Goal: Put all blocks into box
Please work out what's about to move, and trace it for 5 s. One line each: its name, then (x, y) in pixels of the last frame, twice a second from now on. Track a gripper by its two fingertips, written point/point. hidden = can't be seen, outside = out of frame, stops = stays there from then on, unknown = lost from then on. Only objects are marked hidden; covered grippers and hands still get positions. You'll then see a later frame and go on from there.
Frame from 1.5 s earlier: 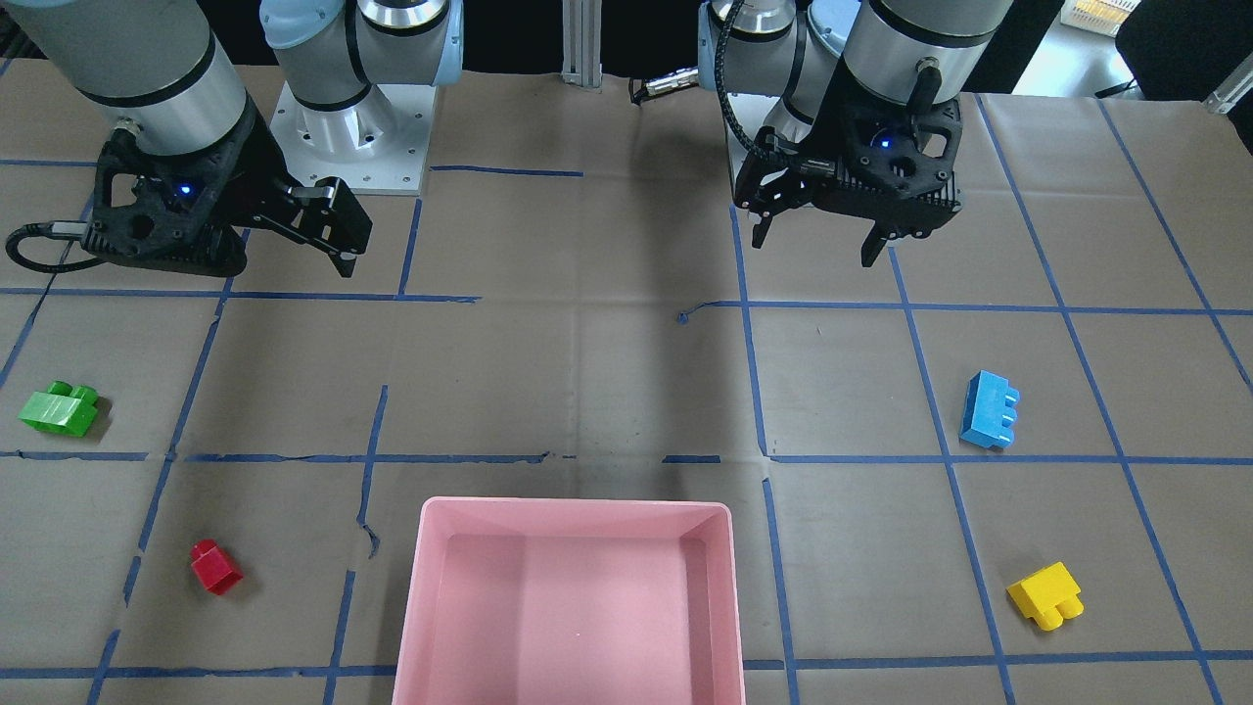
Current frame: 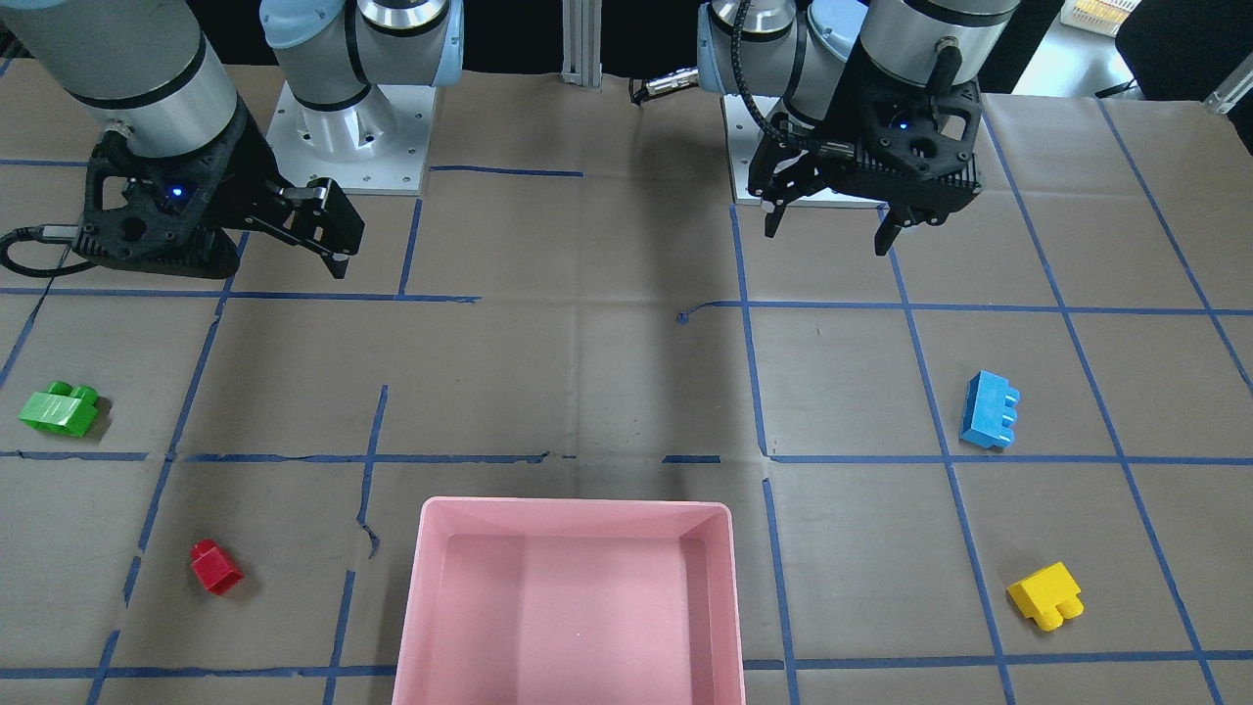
green block: (61, 409) (61, 409) (61, 409) (61, 409) (61, 409) (61, 409) (61, 409) (59, 410) (56, 411) (52, 411) (21, 418)
robot's left gripper: (875, 248)/(775, 232) (999, 231)/(901, 224) (1054, 289)/(966, 272) (1034, 363)/(954, 335) (1017, 395)/(943, 363) (1039, 406)/(969, 374) (1040, 422)/(974, 389) (1034, 420)/(971, 389) (1027, 419)/(964, 390) (1013, 421)/(958, 394) (1001, 425)/(961, 405)
robot's right gripper: (340, 274)/(238, 264) (241, 282)/(133, 286) (53, 316)/outside outside outside (28, 410)/outside (82, 410)/(10, 403) (84, 410)/(12, 406) (86, 408)/(22, 405) (80, 409)/(28, 406) (43, 421)/outside

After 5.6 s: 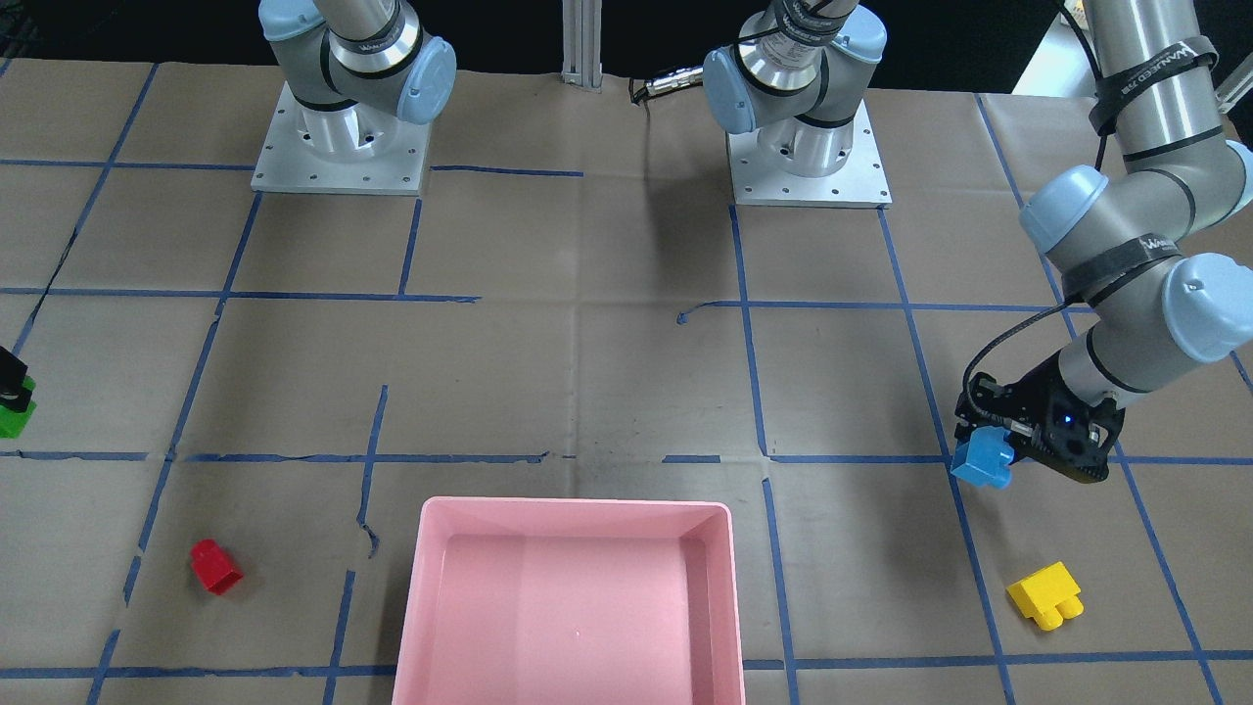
green block: (2, 413) (83, 385) (148, 366) (178, 365) (250, 425) (348, 524) (467, 574) (522, 596) stops
blue block: (983, 458) (872, 537) (773, 598) (700, 622) (669, 628) stops
yellow block: (1046, 595) (1046, 595) (1046, 595) (1046, 595) (1046, 595) (1046, 595) (1046, 595) (1044, 595) (1040, 595) (1021, 595) (933, 593)
robot's left gripper: (999, 457)/(955, 435) (920, 517)/(866, 503) (770, 584)/(712, 580) (699, 612)/(631, 612) (814, 627)/(722, 620) (1026, 624)/(935, 589) (1088, 619)/(1009, 565) (1088, 613)/(1017, 558) (1076, 611)/(1014, 557) (1063, 611)/(1021, 574) (1031, 606)/(986, 568)
robot's right gripper: (25, 406)/outside (103, 378)/(21, 376) (217, 361)/(133, 355) (240, 360)/(156, 354) (259, 398)/(178, 392) (389, 512)/(311, 507) (533, 567)/(465, 561) (560, 578)/(492, 574) (564, 575)/(475, 569) (488, 538)/(386, 529) (268, 537)/(155, 539)

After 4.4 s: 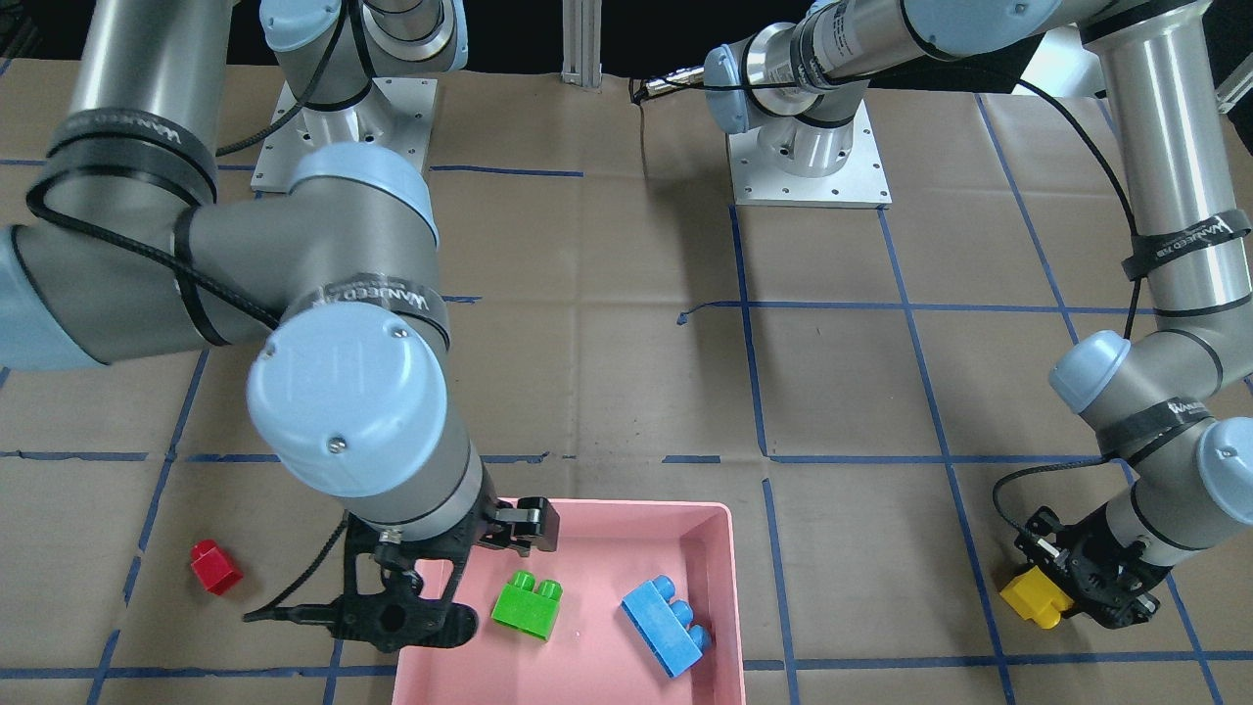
yellow block: (1038, 595) (950, 593) (861, 591) (776, 592) (695, 601) (680, 567) stops
small red block: (215, 568) (215, 568) (215, 568) (216, 569) (217, 572) (217, 572) (207, 580) (203, 591) (229, 604) (333, 610) (487, 611)
robot's left gripper: (1063, 612)/(1020, 572) (1044, 609)/(1000, 571) (930, 593)/(879, 559) (806, 586)/(750, 561) (727, 591)/(673, 566) (739, 591)/(657, 553) (787, 542)/(699, 508) (842, 401)/(744, 382) (877, 275)/(774, 258) (872, 261)/(770, 244) (883, 268)/(779, 256)
robot's right gripper: (515, 546)/(415, 537) (303, 535)/(191, 535) (196, 550)/(92, 569) (213, 570)/(128, 622) (231, 556)/(157, 609) (239, 547)/(176, 591) (223, 559)/(192, 581) (204, 573)/(174, 592) (197, 598)/(158, 613) (391, 577)/(351, 581) (510, 593)/(476, 593)

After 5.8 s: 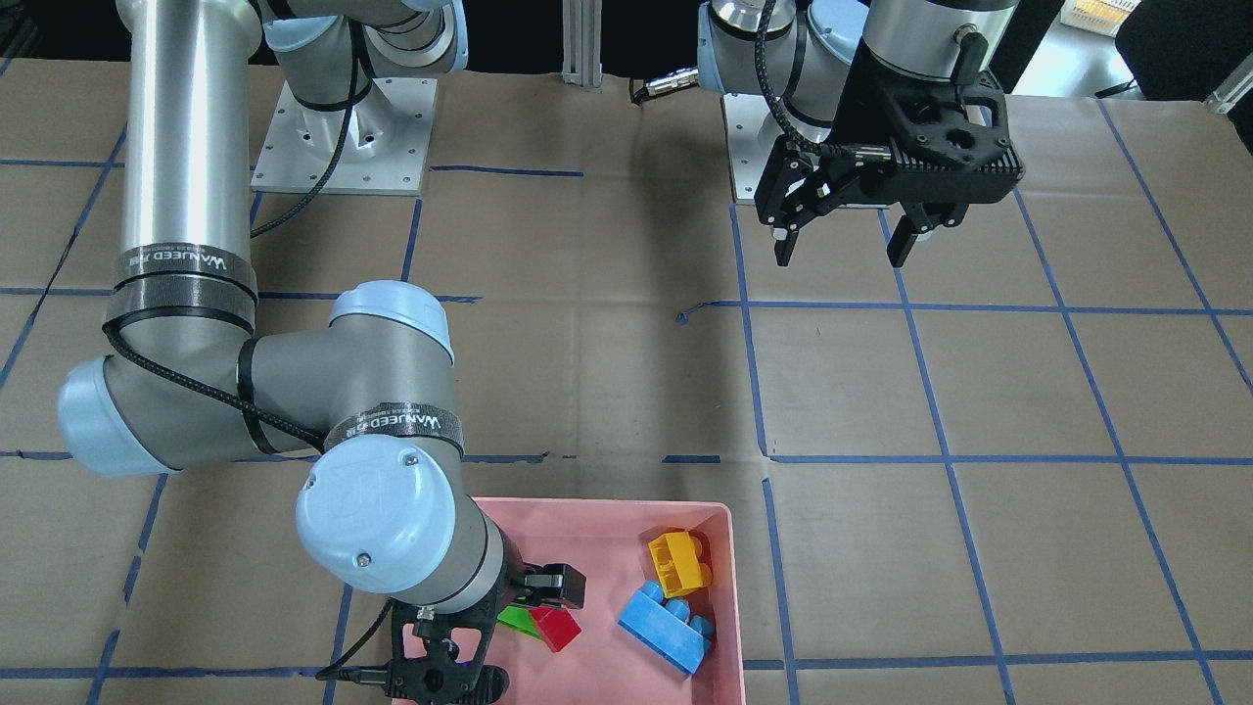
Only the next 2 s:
small red block: (554, 627) (566, 632) (577, 638) stops
robot's left gripper: (886, 263)/(783, 261) (885, 253)/(782, 251) (893, 241)/(791, 242) stops
robot's right gripper: (557, 596)/(469, 589) (485, 552)/(390, 552) (353, 429)/(252, 434) (335, 320)/(228, 318) (345, 314)/(241, 312)

